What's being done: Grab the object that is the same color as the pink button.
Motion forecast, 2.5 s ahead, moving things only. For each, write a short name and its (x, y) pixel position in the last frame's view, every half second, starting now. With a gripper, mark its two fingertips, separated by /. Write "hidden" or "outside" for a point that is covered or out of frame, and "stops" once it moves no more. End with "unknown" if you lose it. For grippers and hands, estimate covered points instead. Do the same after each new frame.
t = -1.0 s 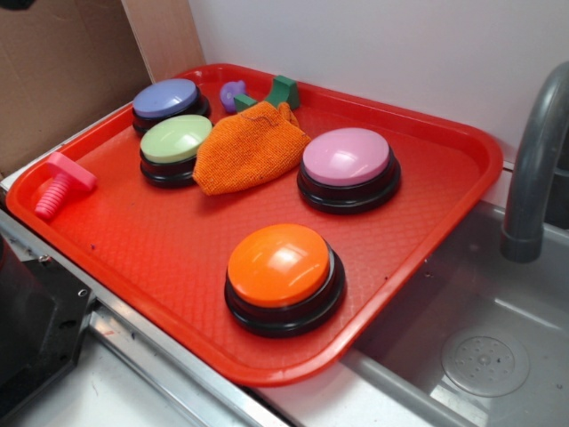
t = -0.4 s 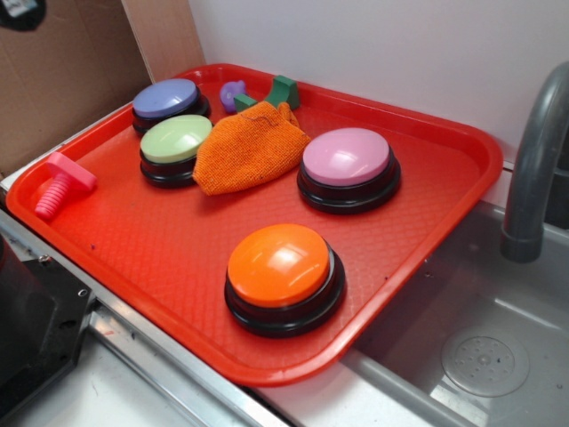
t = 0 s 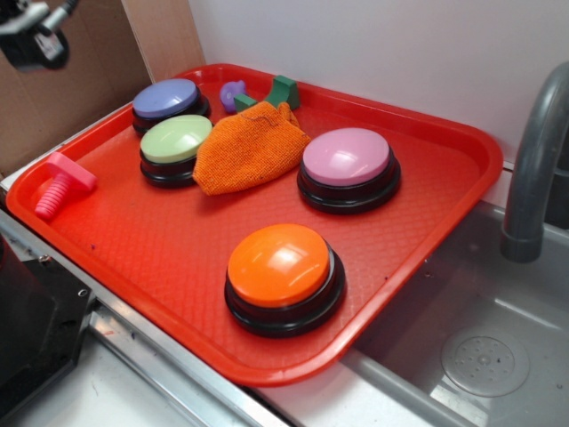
pink toy bolt: (64, 184) (64, 184) (64, 184) (63, 168) (61, 140) (59, 113)
robot's right gripper: outside/(50, 72) (15, 155)/(74, 148) (36, 181)/(91, 179) (55, 192)/(94, 194) (67, 194)/(95, 194) (66, 134)/(96, 131)

